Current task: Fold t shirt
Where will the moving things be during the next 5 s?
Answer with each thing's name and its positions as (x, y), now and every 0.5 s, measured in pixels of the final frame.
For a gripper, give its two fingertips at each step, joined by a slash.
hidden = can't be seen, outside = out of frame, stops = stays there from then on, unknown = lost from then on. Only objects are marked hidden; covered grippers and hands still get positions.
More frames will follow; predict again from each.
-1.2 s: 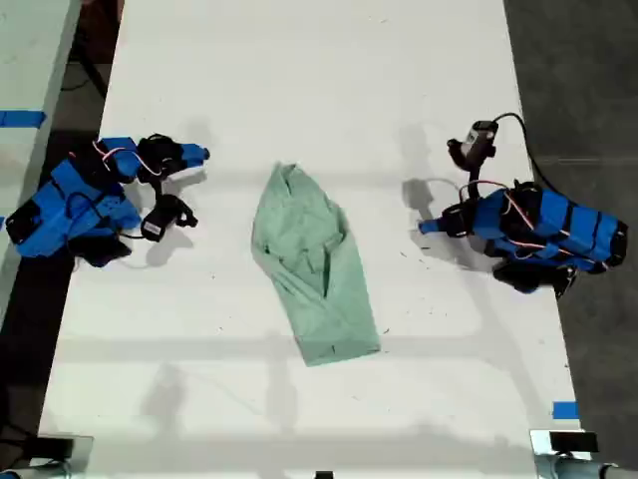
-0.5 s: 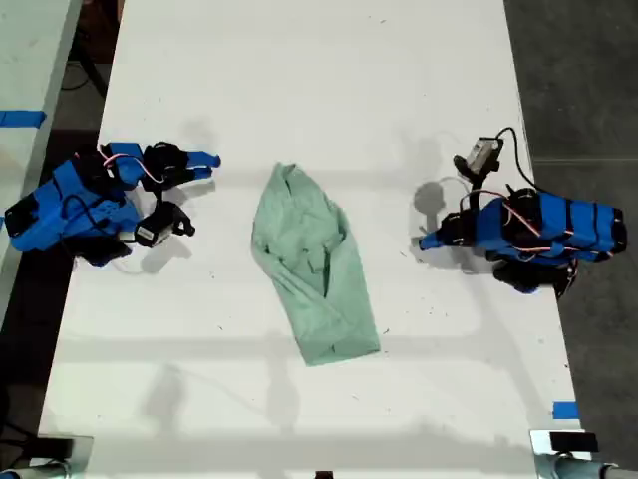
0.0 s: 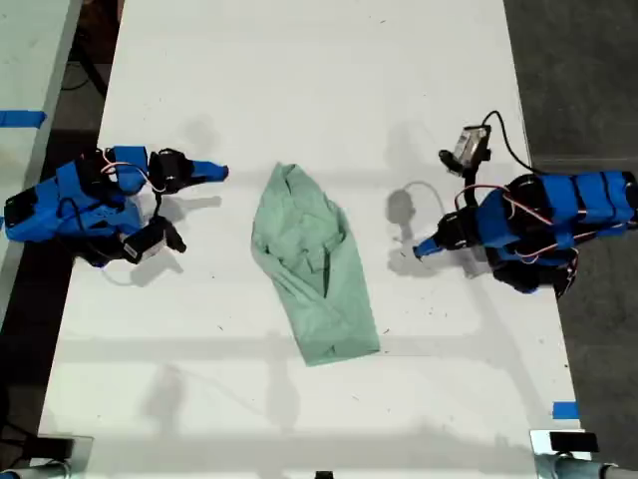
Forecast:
light green t-shirt: (313, 266) (313, 266) (313, 266) (313, 266) (308, 270) (300, 276) (298, 238) (295, 229) stops
robot's left gripper: (227, 180)/(227, 179) (256, 252)/(269, 252) (298, 320)/(315, 325) (291, 332)/(305, 337) (289, 335)/(289, 335) (274, 334)/(274, 334) (250, 218)/(256, 219) (188, 90)/(191, 87) (158, 107)/(158, 107) (217, 184)/(218, 184) (219, 201)/(220, 201)
robot's right gripper: (426, 250)/(420, 251) (382, 292)/(360, 300) (389, 307)/(366, 314) (388, 308)/(365, 315) (367, 325)/(350, 330) (342, 319)/(341, 320) (326, 196)/(311, 200) (412, 112)/(409, 111) (460, 171)/(460, 171) (425, 240)/(422, 241) (426, 242)/(423, 245)

